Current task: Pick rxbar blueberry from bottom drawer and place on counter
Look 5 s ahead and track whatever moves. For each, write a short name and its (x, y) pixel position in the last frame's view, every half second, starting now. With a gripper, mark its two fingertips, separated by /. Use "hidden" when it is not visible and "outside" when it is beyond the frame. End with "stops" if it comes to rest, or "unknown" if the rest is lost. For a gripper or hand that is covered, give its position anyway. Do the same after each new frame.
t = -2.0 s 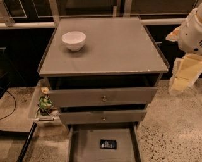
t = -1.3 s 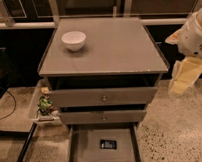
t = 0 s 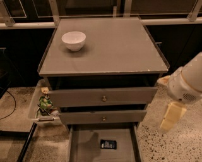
robot gripper: (157, 81)/(161, 131) (151, 98)/(154, 146) (146, 106)/(150, 151) (145, 108)/(149, 151) (141, 113)/(144, 154) (135, 119)/(137, 157) (128, 125)/(131, 160) (127, 127)/(129, 161) (125, 129)/(126, 161) (122, 130)/(123, 161) (119, 132)/(119, 161)

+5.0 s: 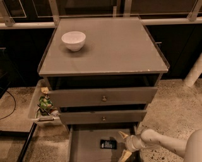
robot gripper: (119, 132)/(119, 161) (117, 131)/(117, 160) (114, 131)/(115, 158) (113, 130)/(113, 157) (112, 131)/(112, 157) (111, 132)/(111, 157) (110, 133)/(110, 156) (109, 136)/(109, 154) (108, 138)/(107, 151) (108, 143)/(108, 152) (109, 143)/(109, 153)

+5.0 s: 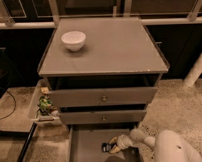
dark blue rxbar wrapper: (109, 148) (114, 142) (119, 135) (119, 138) (121, 137) (125, 134) (131, 129) (138, 116) (140, 111) (139, 108) (139, 101)
robot gripper: (109, 143)/(109, 153) (114, 137)/(114, 146) (119, 130)/(119, 140) (119, 133)/(119, 143) (120, 132)/(120, 143) (124, 129)/(124, 140) (130, 124)/(130, 136) (137, 111)/(137, 123) (138, 106)/(138, 118) (138, 102)/(138, 114) (137, 95)/(138, 107)

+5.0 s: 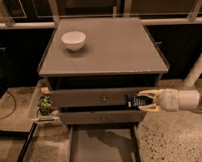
dark blue rxbar wrapper: (139, 101) (141, 88) (140, 77) (137, 68) (134, 58) (124, 47) (120, 43) (124, 44) (123, 47) (123, 49) (123, 50)
robot gripper: (137, 95)/(138, 107) (139, 81)/(140, 95) (139, 70)/(139, 84) (136, 60)/(137, 75) (134, 51)/(134, 65) (124, 39)/(125, 54) (118, 35)/(120, 50) (121, 37)/(124, 51) (121, 40)/(124, 53) (121, 42)/(124, 55) (121, 43)/(124, 55)

